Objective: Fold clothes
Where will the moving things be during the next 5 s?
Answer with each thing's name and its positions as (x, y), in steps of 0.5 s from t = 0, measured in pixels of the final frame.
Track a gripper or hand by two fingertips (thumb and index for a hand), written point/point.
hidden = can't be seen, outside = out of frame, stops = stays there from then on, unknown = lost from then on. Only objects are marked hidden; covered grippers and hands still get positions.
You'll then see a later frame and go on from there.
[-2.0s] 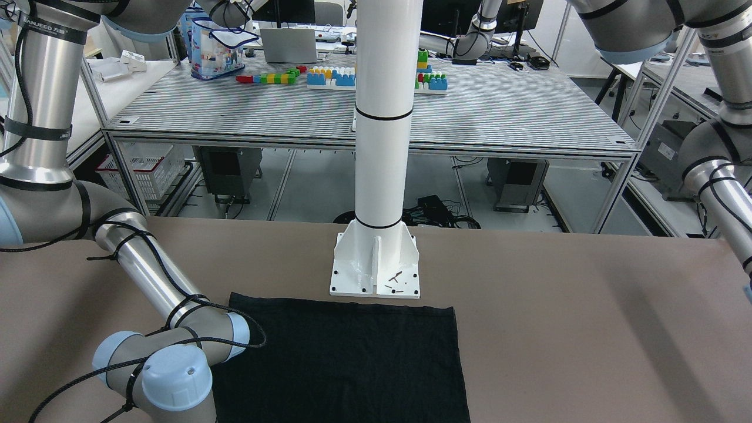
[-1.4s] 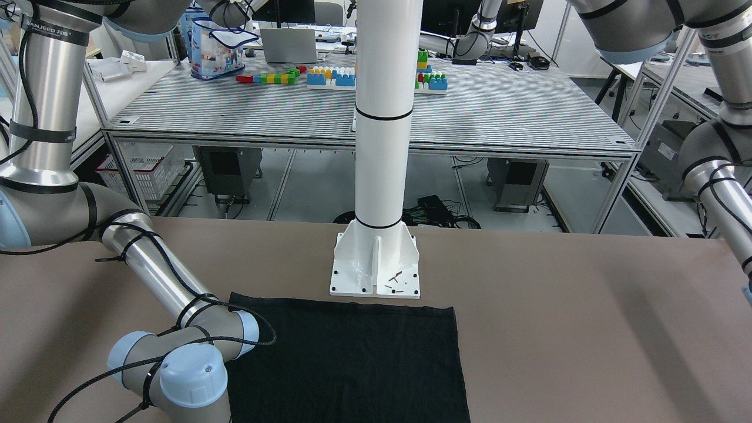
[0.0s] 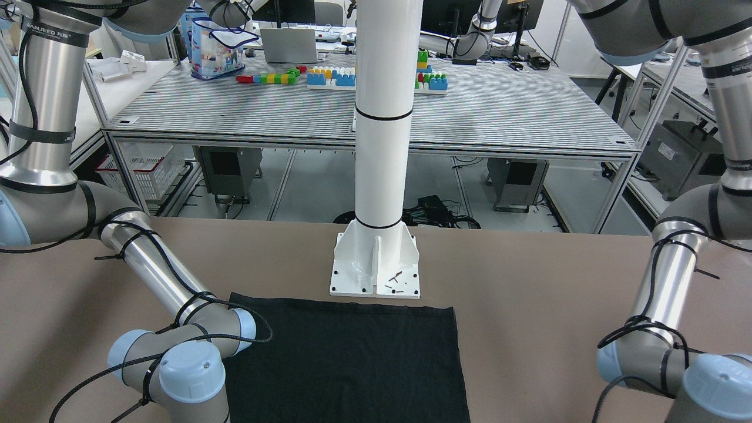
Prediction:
left gripper: outside outside outside outside outside outside outside outside outside (226, 422)/(273, 422) (225, 396)/(266, 397)

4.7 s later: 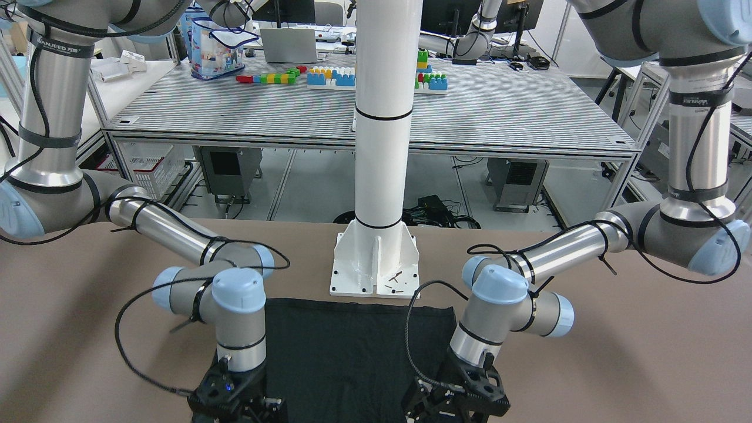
left gripper: (226, 422)/(273, 422) (225, 374)/(260, 375) (225, 326)/(248, 328) (226, 297)/(240, 299) (228, 296)/(239, 297) (231, 295)/(238, 296) (232, 294)/(237, 294) (234, 291)/(238, 292) (240, 289)/(243, 289) stops
right gripper: (409, 421)/(470, 422) (411, 408)/(470, 413) (413, 396)/(471, 404) (414, 389)/(471, 398) (414, 388)/(470, 398) (413, 388)/(469, 397) (414, 389)/(470, 397) (420, 365)/(467, 373) (429, 310)/(459, 319) (434, 309)/(458, 313) (437, 305)/(456, 305)

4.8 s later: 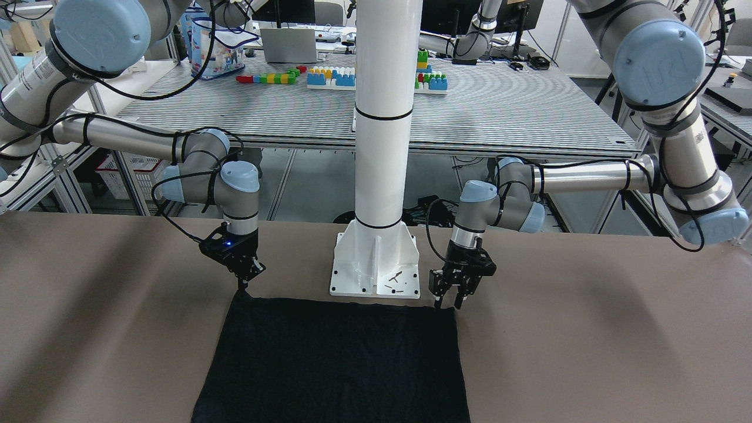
black shirt: (335, 363) (336, 362) (337, 361) (337, 362) (327, 380) (317, 398) (305, 414) (275, 416) (244, 419) (221, 421) hidden
right gripper: (437, 308)/(457, 308) (438, 297)/(452, 297) (438, 286)/(447, 286) (438, 276)/(443, 277) outside outside outside outside outside outside outside

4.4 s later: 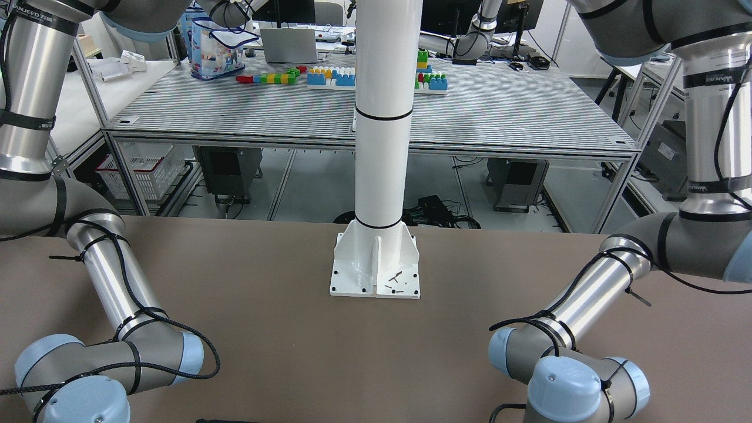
black shirt: (221, 421) hidden hidden hidden hidden hidden hidden hidden (243, 410) (275, 382) (291, 371)
left gripper: outside outside outside outside outside (198, 422)/(222, 422) (205, 421)/(224, 421) (211, 410)/(223, 409) (224, 387)/(230, 385) (265, 313)/(269, 311) (279, 300)/(292, 298)
hand on the left: outside outside outside outside outside (580, 24)/(583, 30) (580, 32)/(583, 39) (492, 45)/(491, 50) (422, 56)/(417, 60) outside outside
hand on the right: outside outside outside outside outside (578, 67)/(581, 79) (594, 74)/(599, 86) (557, 90)/(558, 100) (528, 103)/(525, 112) stops

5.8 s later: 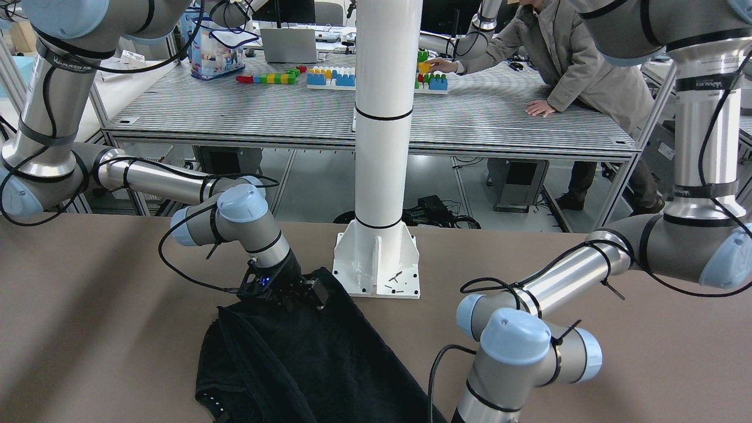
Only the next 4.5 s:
black shirt: (309, 362) (310, 361) (310, 361) (310, 361) (310, 361) (325, 367) (340, 372) (352, 382) (357, 387) (358, 388)
left gripper: (290, 309)/(321, 308) (270, 347)/(301, 346) (252, 382)/(283, 381) (247, 395)/(278, 394) (242, 409)/(274, 406) (244, 406)/(276, 404) (247, 403)/(279, 402) (253, 399)/(286, 401) (268, 397)/(300, 397) (286, 396)/(317, 392)
hand on the left: (430, 63)/(428, 71) (426, 64)/(424, 72) (424, 65)/(422, 73) (437, 63)/(433, 70) (450, 62)/(445, 68) outside outside outside outside (600, 61)/(595, 67)
hand on the right: (528, 103)/(525, 112) (528, 103)/(525, 112) (528, 103)/(525, 112) (528, 103)/(525, 112) (528, 103)/(525, 112) (537, 93)/(532, 102) (547, 82)/(539, 93) outside outside (610, 81)/(609, 92)

